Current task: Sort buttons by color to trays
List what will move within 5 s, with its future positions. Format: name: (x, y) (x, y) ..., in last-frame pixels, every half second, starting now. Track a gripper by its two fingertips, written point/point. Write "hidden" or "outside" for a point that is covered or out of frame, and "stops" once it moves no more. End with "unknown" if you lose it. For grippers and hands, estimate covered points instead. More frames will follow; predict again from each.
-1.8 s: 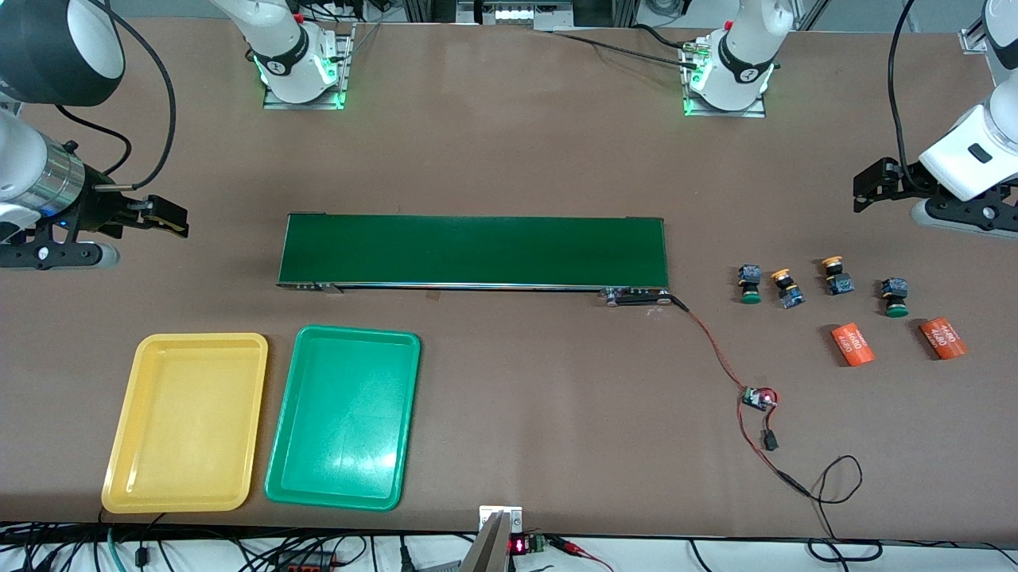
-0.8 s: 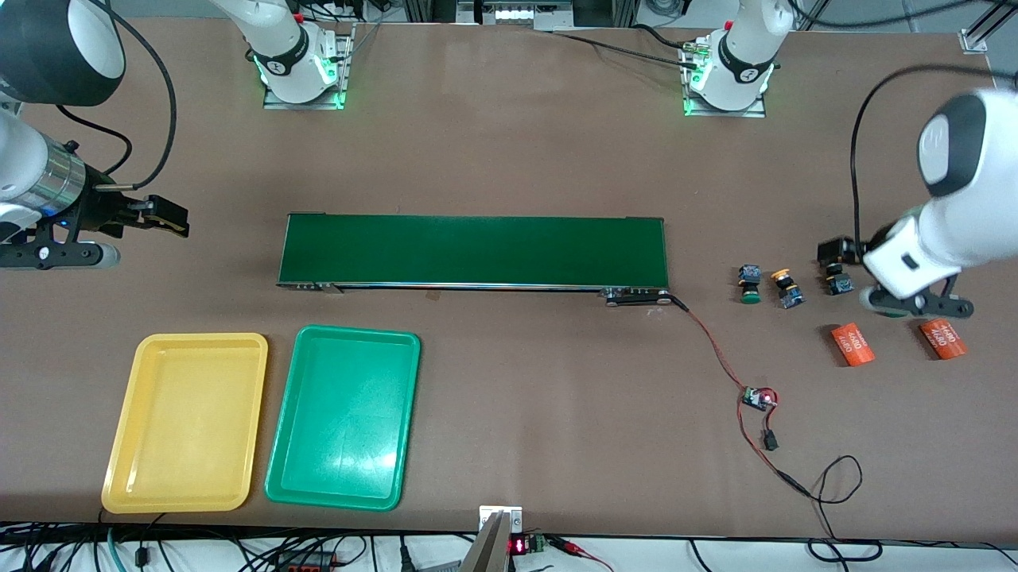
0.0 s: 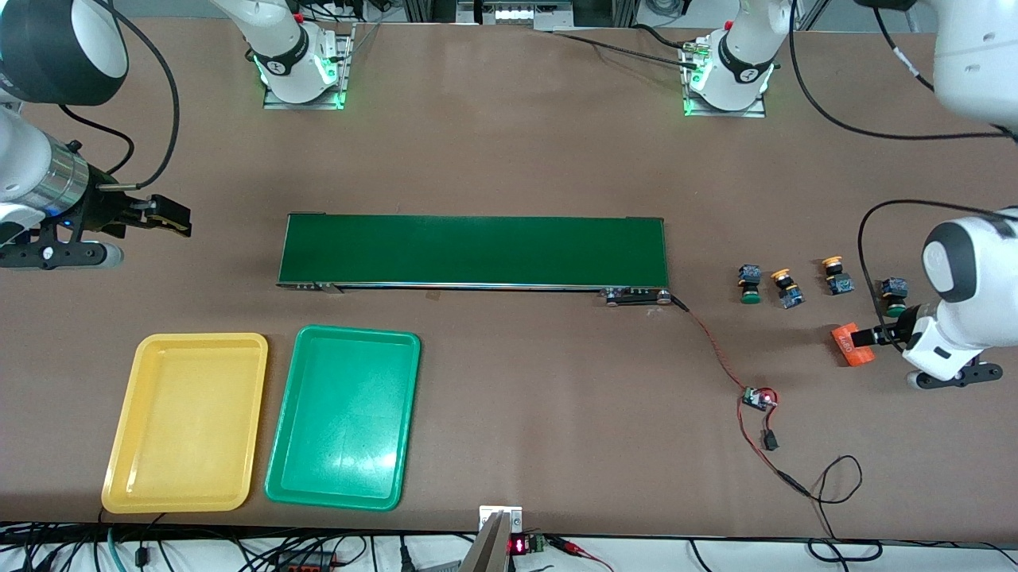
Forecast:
orange cylinder: (853, 343) (853, 343) (853, 342) (823, 335) (721, 310) (652, 273) (611, 244) (609, 242) (604, 242) (595, 244) (587, 249)
robot's left gripper: (855, 342)/(902, 334) (831, 352)/(872, 344) (829, 342)/(851, 338) (813, 318)/(836, 328) (719, 289)/(727, 311) (642, 243)/(640, 267) (627, 236)/(626, 258) (625, 224)/(626, 265) (686, 248)/(710, 290) (716, 276)/(763, 288) (735, 285)/(780, 288)
robot's right gripper: (127, 233)/(187, 232) (140, 233)/(201, 230) (154, 233)/(215, 228) stops

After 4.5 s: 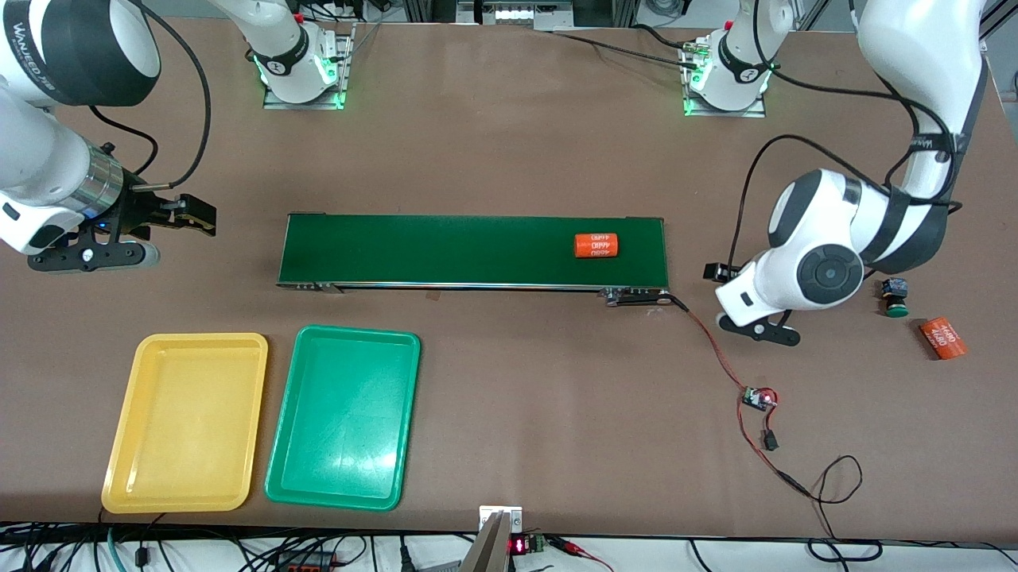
orange cylinder: (595, 245) (586, 249) (579, 245) (569, 245) (559, 245) (549, 245) (540, 245) (531, 245) (521, 245) (511, 245) (501, 245)
green push button: hidden (749, 284) (749, 284) (749, 284) (749, 284) (711, 274) (651, 257) (619, 249) hidden hidden hidden
robot's left gripper: (716, 277)/(764, 288) (735, 285)/(780, 289) (723, 282)/(764, 286) (735, 281)/(764, 283) (736, 284)/(754, 286) (724, 284)/(744, 287) (650, 249)/(670, 253) (630, 241)/(649, 244) (613, 239)/(633, 241) (602, 244)/(637, 245) (685, 283)/(734, 272)

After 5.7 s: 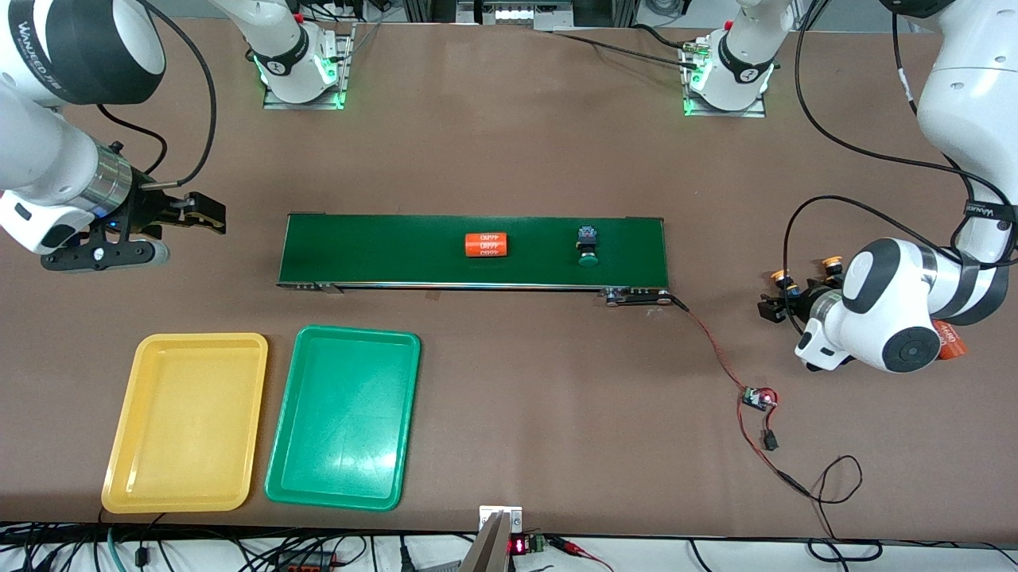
orange cylinder: (485, 245) (475, 243) (465, 243) (456, 243) (447, 243) (437, 243) (428, 243) (419, 243) (409, 243) (400, 243) (391, 243)
green push button: (587, 243) (576, 243) (567, 243) (557, 244) (548, 244) (539, 245) (530, 245) (520, 245) (510, 245) (502, 245) (492, 245)
yellow push button: (786, 288) (786, 288) (781, 290) (730, 275) (663, 254) (633, 244) (620, 243) (610, 243) (601, 243) (592, 243) (583, 243)
robot's left gripper: (764, 298)/(807, 284) (769, 295)/(805, 284) (775, 292)/(789, 288) (739, 275)/(755, 274) (649, 251)/(665, 254) (624, 245)/(638, 248) (612, 242)/(633, 243) (660, 273)/(708, 266) (754, 304)/(802, 298) (796, 302)/(844, 300) (825, 284)/(870, 284)
robot's right gripper: (162, 234)/(221, 229) (188, 202)/(245, 197) (264, 180)/(318, 180) (295, 182)/(347, 182) (307, 185)/(358, 185) (303, 187)/(354, 185) (302, 185)/(353, 183) (310, 187)/(360, 185) (336, 195)/(384, 192) (365, 204)/(411, 200) (390, 207)/(436, 204)

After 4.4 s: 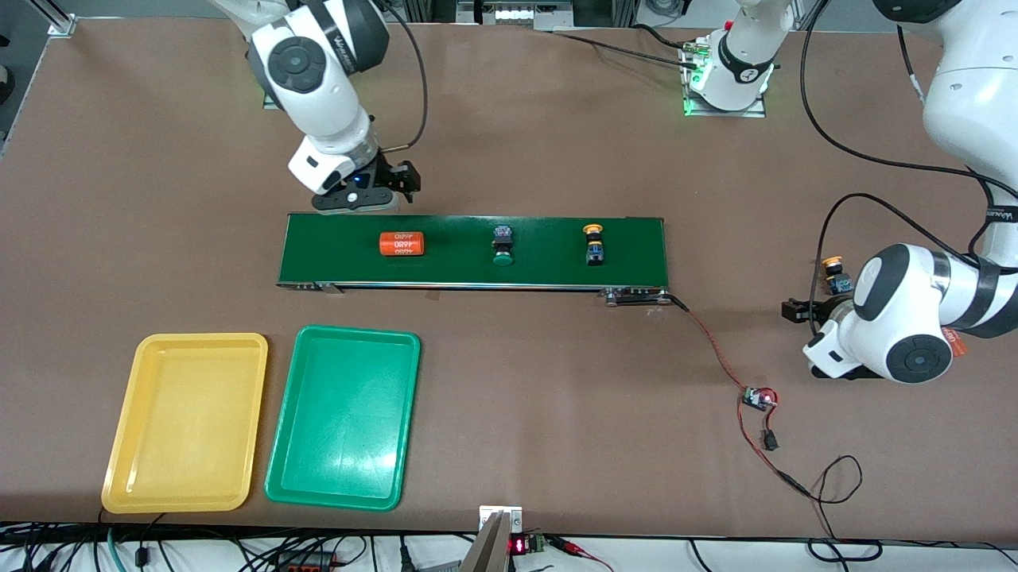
orange cylinder: (401, 243) (392, 243) (383, 243) (374, 243) (365, 243) (356, 243) (347, 242) (338, 241) hidden hidden hidden
green push button: (503, 245) (493, 245) (485, 245) (474, 245) (467, 245) (458, 246) (450, 245) (440, 245) (404, 284) (365, 328) (340, 358)
yellow push button: (593, 243) (584, 243) (575, 243) (566, 243) (557, 243) (549, 243) (540, 243) (530, 243) (521, 243) (511, 243) (501, 243)
yellow push button: (835, 275) (835, 275) (835, 275) (835, 278) (832, 288) (819, 286) (731, 266) (642, 241) (620, 239) (605, 241) (592, 241)
robot's left gripper: (792, 303)/(840, 301) (820, 287)/(865, 286) (821, 282)/(861, 282) (824, 282)/(843, 283) (821, 295)/(840, 297) (808, 291)/(827, 294) (721, 274)/(741, 279) (630, 248)/(650, 251) (599, 245)/(618, 247) (606, 250)/(649, 250) (749, 289)/(799, 277)
robot's right gripper: (361, 203)/(408, 199) (388, 206)/(434, 203) (407, 211)/(452, 209) (419, 216)/(463, 217) (427, 220)/(471, 222) (426, 230)/(469, 232) (429, 240)/(462, 242) (430, 251)/(449, 252) (374, 292)/(395, 293) (332, 350)/(352, 350) (328, 366)/(347, 366)

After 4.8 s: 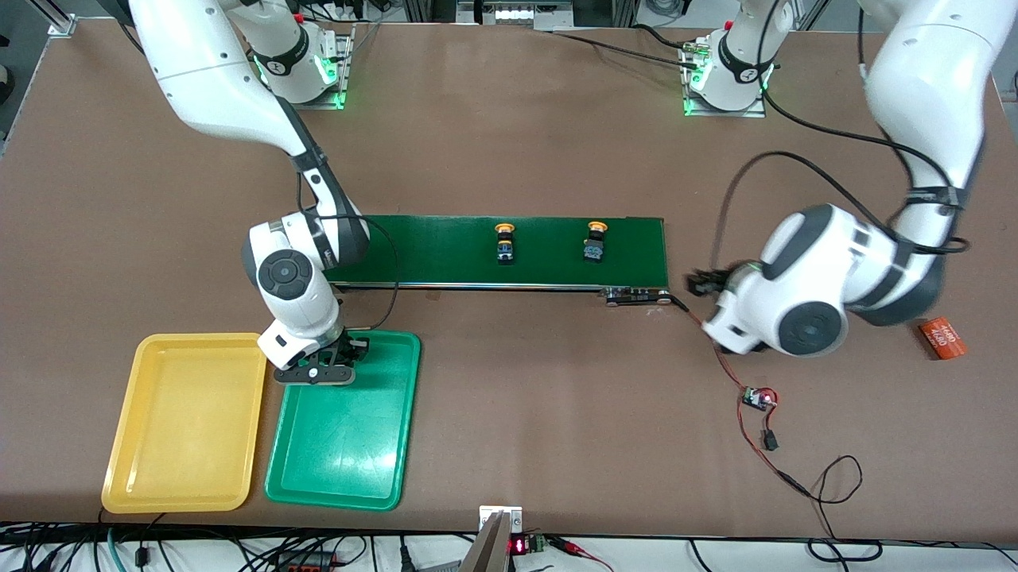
yellow push button: (504, 243) (495, 242) (486, 242) (476, 241) (466, 241) (458, 241) (447, 244) (438, 245) (430, 245) (415, 251) (350, 278)
yellow push button: (595, 241) (586, 241) (576, 240) (566, 240) (557, 240) (547, 240) (538, 240) (528, 240) (518, 240) (509, 240) (500, 240)
orange cylinder: (942, 337) (942, 337) (942, 337) (942, 337) (940, 337) (933, 340) (928, 335) (853, 313) (762, 288) hidden (603, 259)
robot's left gripper: (697, 273)/(746, 265) (820, 317)/(870, 302) (903, 333)/(952, 317) (938, 355)/(985, 339) (927, 358)/(971, 344) (920, 352)/(950, 341) (918, 348)/(941, 341) (865, 331)/(890, 329) (747, 295)/(771, 301) (659, 261)/(677, 277) (620, 255)/(626, 277)
robot's right gripper: (330, 363)/(349, 363) (324, 368)/(356, 368) (318, 356)/(362, 356) (326, 306)/(375, 307) (344, 258)/(393, 260) (376, 238)/(422, 241) (400, 235)/(444, 238) (409, 243)/(452, 245) (416, 252)/(446, 253) (417, 260)/(432, 261) (356, 290)/(373, 291)

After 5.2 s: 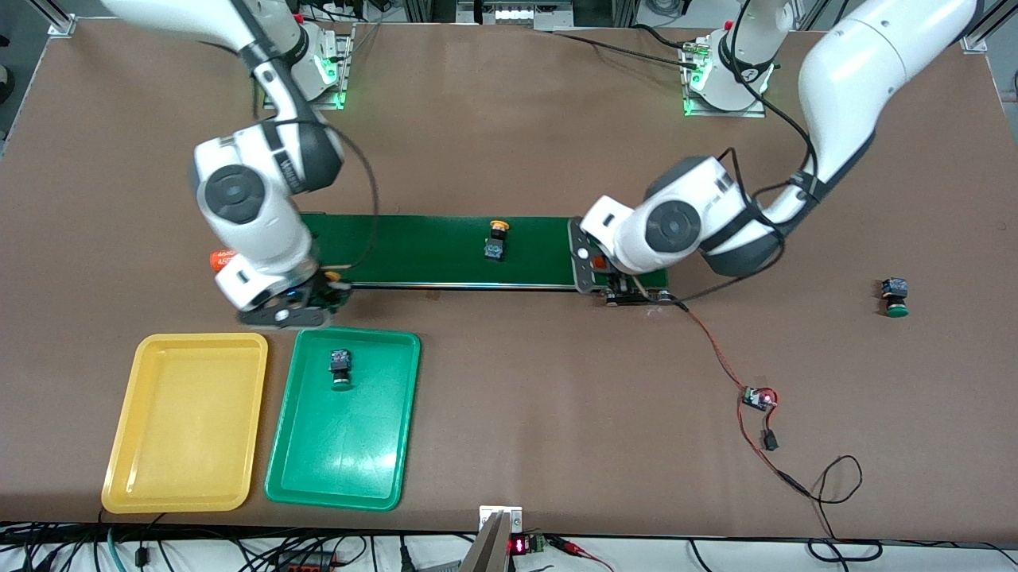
yellow push button: (315, 292) (205, 335) (176, 369) (194, 380) stops
yellow push button: (496, 240) (486, 240) (477, 240) (468, 240) (460, 240) (451, 239) (441, 238) (432, 238) (423, 238) (414, 238) (405, 238)
orange cylinder: (603, 259) (586, 246) (574, 243) (566, 245) (558, 247) (549, 246) (540, 246) (530, 245) (520, 245) (511, 245) (502, 245)
robot's left gripper: (601, 249)/(604, 271) (581, 233)/(580, 255) (582, 224)/(580, 265) (650, 260)/(669, 303) (731, 292)/(775, 323) (808, 321)/(859, 340) (864, 322)/(914, 324) (876, 294)/(921, 293) (867, 285)/(911, 287) (872, 284)/(912, 288) (881, 284)/(900, 287)
robot's right gripper: (312, 309)/(330, 310) (212, 344)/(230, 343) (174, 382)/(192, 380) (174, 391)/(197, 387) (172, 391)/(205, 385) (197, 349)/(235, 347) (255, 296)/(298, 299) (302, 250)/(346, 257) (336, 225)/(379, 230) (356, 228)/(399, 231) (366, 229)/(408, 231)

